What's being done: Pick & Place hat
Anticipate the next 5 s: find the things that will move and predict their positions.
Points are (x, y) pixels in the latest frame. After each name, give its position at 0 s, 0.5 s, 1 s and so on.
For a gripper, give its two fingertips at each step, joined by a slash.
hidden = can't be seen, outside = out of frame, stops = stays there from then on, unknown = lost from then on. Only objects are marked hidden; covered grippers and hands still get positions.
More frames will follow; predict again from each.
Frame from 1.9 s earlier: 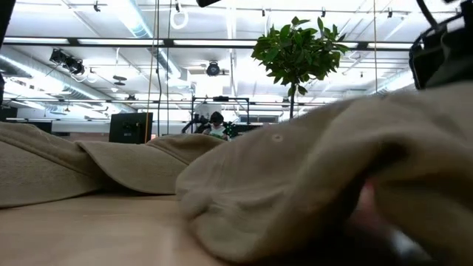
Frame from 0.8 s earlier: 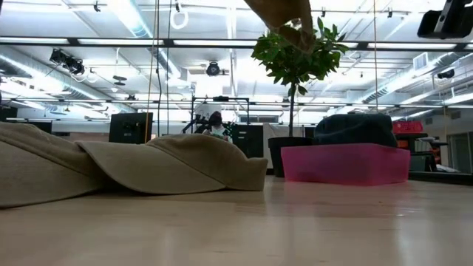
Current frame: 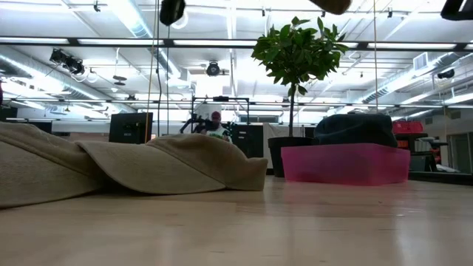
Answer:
tan baseball cap: (330, 3) (278, 4) (265, 4) (253, 4) (242, 5) (231, 6) (243, 3) (245, 9) (217, 34) (211, 63) (199, 88)
robot's left gripper: outside outside outside outside outside outside outside outside outside (213, 15)/(213, 15) (206, 43)/(206, 43)
robot's right gripper: outside outside outside outside outside outside outside outside outside/(338, 18) outside/(342, 16) outside/(346, 24)

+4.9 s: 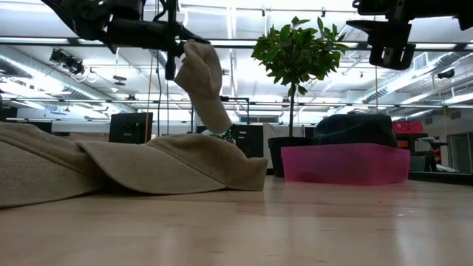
tan baseball cap: (204, 84) (180, 103) (170, 118) (176, 122) (188, 130) (194, 135) (197, 139) (195, 141) (190, 143) (180, 147) (176, 150)
robot's left gripper: (209, 41)/(209, 41) (191, 60)/(191, 60) (185, 78)/(185, 78) (194, 81)/(194, 81) (206, 95)/(206, 95) (208, 103)/(208, 103) (208, 112)/(208, 111) (205, 117)/(209, 109) (201, 124)/(210, 105) (184, 119)/(197, 109) (188, 88)/(202, 79)
robot's right gripper: outside/(347, 23) outside/(322, 29) outside/(312, 33) (311, 2)/(311, 39) (310, 5)/(311, 40) stops

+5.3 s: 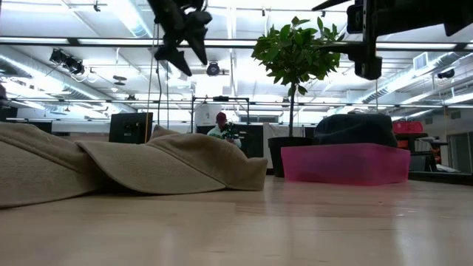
tan baseball cap: (177, 165) (177, 165) (177, 165) (177, 165) (177, 165) (177, 165) (171, 164) (162, 164) (169, 141) (187, 105) (206, 69)
tan baseball cap: (41, 164) (41, 164) (41, 164) (41, 164) (41, 164) (41, 164) (39, 164) (35, 164) (46, 164) (69, 165) (87, 166)
robot's left gripper: (192, 74)/(206, 62) (199, 41)/(219, 21) outside outside outside outside outside outside outside outside outside
robot's right gripper: (313, 9)/(314, 46) (327, 10)/(328, 50) (306, 60)/(316, 99) (247, 78)/(263, 104) (225, 126)/(244, 149) (239, 148)/(261, 168) (231, 151)/(253, 173) (212, 149)/(229, 171) (205, 123)/(206, 124) (232, 59)/(232, 60) outside

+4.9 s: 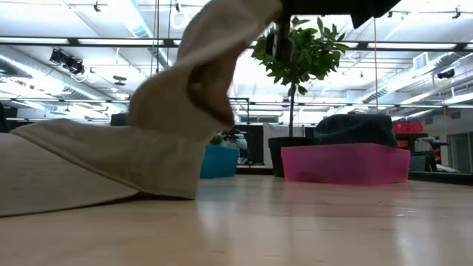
tan baseball cap: (201, 75) (225, 46) (321, 22) (248, 0) hidden hidden hidden hidden hidden hidden hidden

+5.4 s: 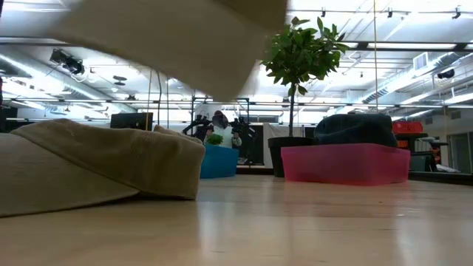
tan baseball cap: (185, 26) (207, 11) (206, 35) (206, 59) (202, 86) (195, 103) (192, 99) (190, 98) (192, 103) (195, 107) (202, 114)
robot's left gripper: outside outside outside (226, 25)/(226, 25) (218, 44)/(218, 43) (204, 71)/(204, 71) (206, 54)/(206, 53) (204, 61)/(204, 61) (205, 70)/(206, 70) (210, 75)/(210, 75) (219, 87)/(219, 87)
robot's right gripper: outside outside/(427, 9) (409, 32)/(409, 33) (358, 31)/(358, 32) (334, 32)/(334, 33) (293, 22)/(294, 22) (290, 24)/(290, 25) (288, 18)/(288, 19) (289, 13)/(289, 13) stops

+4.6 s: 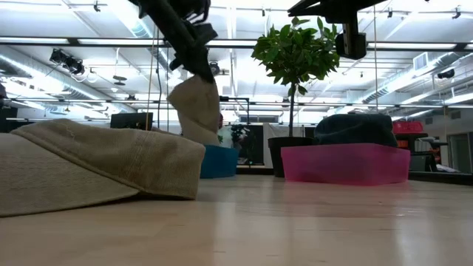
tan baseball cap: (196, 108) (200, 114) (195, 117) (192, 121) (190, 127) (181, 134) (172, 141) (168, 143) stops
robot's left gripper: (212, 79)/(212, 79) (218, 88)/(218, 88) (202, 96)/(202, 96) (201, 97)/(201, 97) (204, 107)/(204, 107) (181, 118)/(181, 118) (166, 131)/(166, 130) (160, 133)/(161, 132) (158, 133)/(166, 128) (147, 123)/(164, 113) (167, 62)/(173, 42)

